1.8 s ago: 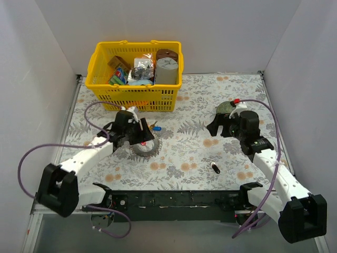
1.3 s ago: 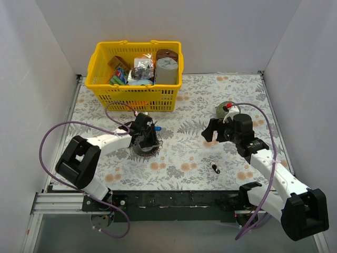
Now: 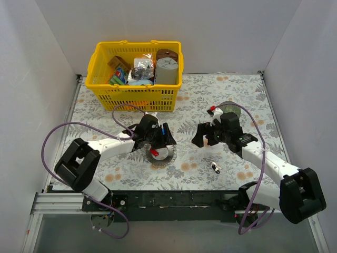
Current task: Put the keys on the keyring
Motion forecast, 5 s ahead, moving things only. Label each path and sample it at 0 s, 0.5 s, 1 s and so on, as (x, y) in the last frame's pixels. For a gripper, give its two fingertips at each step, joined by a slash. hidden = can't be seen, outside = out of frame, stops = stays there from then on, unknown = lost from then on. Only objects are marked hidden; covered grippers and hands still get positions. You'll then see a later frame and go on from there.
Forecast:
robot's left gripper: (166, 146)/(175, 143) (139, 142)/(145, 134) (142, 149)/(148, 141) (143, 151)/(149, 142) (139, 143)/(145, 136) (138, 148)/(146, 142) (148, 149)/(157, 144) (151, 141)/(160, 137) (147, 144)/(157, 140) (149, 147)/(157, 144) (149, 151)/(154, 149)
robot's right gripper: (192, 141)/(205, 137) (182, 150)/(191, 146) (174, 157)/(179, 156) (172, 157)/(175, 156) (172, 148)/(175, 146) (170, 138)/(173, 136) (175, 148)/(178, 147) (177, 150)/(181, 148) (176, 148)/(180, 147) (176, 158)/(182, 157) (169, 150)/(175, 150)

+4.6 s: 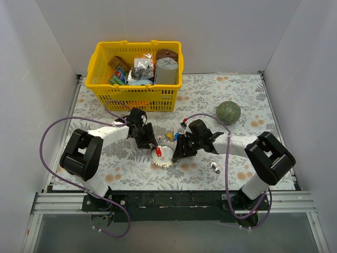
robot's left gripper: (150, 148)/(157, 145) (151, 156)/(157, 154) (149, 154)/(159, 151) (149, 145)/(159, 143) (150, 143)/(160, 141) (144, 145)/(153, 144) (145, 154)/(152, 153) (146, 156)/(154, 155) (143, 151)/(152, 151) (149, 151)/(154, 150) (148, 158)/(152, 157)
robot's right gripper: (173, 157)/(179, 157) (165, 144)/(171, 144) (170, 139)/(178, 138) (177, 150)/(185, 149) (175, 156)/(181, 154) (172, 158)/(178, 157) (164, 148)/(170, 147) (163, 140)/(168, 138) (176, 156)/(183, 154) (174, 158)/(177, 158) (174, 145)/(174, 145)

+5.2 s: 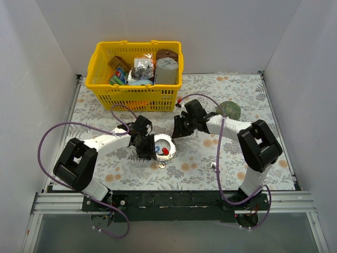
robot's left gripper: (151, 159)/(156, 158) (149, 148)/(159, 147) (143, 146)/(153, 144) (147, 150)/(152, 148) (146, 154)/(154, 152) (146, 147)/(155, 144) (149, 146)/(157, 144) stops
robot's right gripper: (172, 137)/(175, 137) (177, 143)/(185, 141) (177, 150)/(183, 150) (169, 147)/(174, 147) (168, 140)/(175, 139) (171, 148)/(176, 147) (166, 157)/(171, 156) (166, 157)/(170, 156) (166, 158)/(171, 157) (166, 155)/(171, 154) (168, 161)/(172, 159)

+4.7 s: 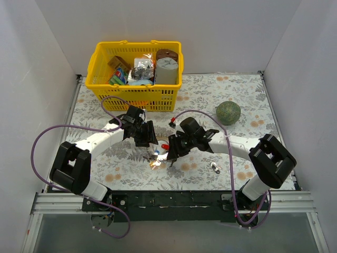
large metal keyring disc with tagged keys: (161, 148) (161, 148) (162, 147) (160, 141) (156, 135) (152, 129) (148, 126) (166, 138) (172, 132) (175, 133) (179, 123)
robot's left gripper: (150, 146)/(158, 143) (148, 146)/(155, 144) (146, 152)/(154, 149) (152, 152)/(155, 149) (150, 144)/(153, 142) (142, 132)/(146, 131) (138, 127)/(143, 127) (155, 136)/(159, 137) (163, 129)/(166, 131) (162, 128)/(166, 129) (147, 116)/(166, 120)
robot's right gripper: (167, 158)/(171, 157) (167, 157)/(172, 155) (171, 148)/(177, 147) (168, 145)/(173, 144) (168, 144)/(173, 143) (174, 133)/(179, 132) (181, 140)/(186, 139) (176, 136)/(182, 132) (180, 133)/(182, 128) (180, 134)/(180, 134) (183, 119)/(183, 119)

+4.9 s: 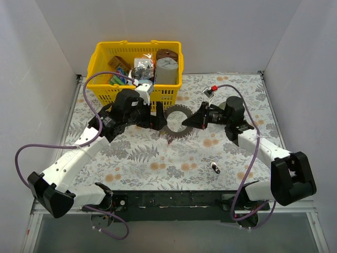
large metal keyring disc with tagged keys: (177, 122) (189, 130) hidden hidden hidden (194, 148) (194, 148) (194, 148) (191, 147) (186, 148) (186, 148)
robot's left gripper: (149, 118)/(167, 122) (144, 109)/(164, 110) (143, 109)/(163, 109) (143, 109)/(163, 108) (142, 108)/(162, 107) (143, 108)/(162, 107) (155, 128)/(172, 126) (167, 141)/(180, 138) (167, 144)/(180, 141) (162, 142)/(177, 139) (164, 144)/(177, 141)
robot's right gripper: (182, 122)/(183, 122) (194, 130)/(194, 130) (199, 136)/(199, 136) (200, 145)/(200, 145) (183, 150)/(195, 140) (168, 138)/(183, 127) (205, 133)/(219, 133) (204, 146)/(214, 148) (199, 151)/(207, 152) (190, 155)/(201, 154) (201, 142)/(211, 143)

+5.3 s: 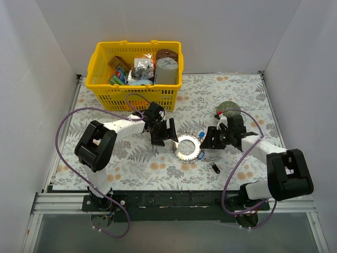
large metal keyring disc with tagged keys: (186, 148) (179, 148) (177, 147) (179, 147) (179, 147) (178, 146) (177, 145) (177, 144) stops
robot's left gripper: (165, 145)/(178, 141) (165, 145)/(178, 141) (163, 140)/(176, 138) (158, 148)/(171, 145) (160, 146)/(170, 144) (163, 145)/(167, 144) (166, 154)/(169, 154) (160, 154)/(173, 153) (169, 147)/(179, 147) (176, 146)/(184, 146) (176, 143)/(185, 143)
robot's right gripper: (200, 147)/(207, 147) (187, 161)/(191, 161) (179, 159)/(185, 158) (193, 143)/(199, 142) (193, 147)/(199, 146) (186, 151)/(192, 152) (183, 140)/(189, 140) (187, 135)/(196, 133) (189, 157)/(195, 155) (185, 156)/(190, 155) (182, 151)/(187, 150)

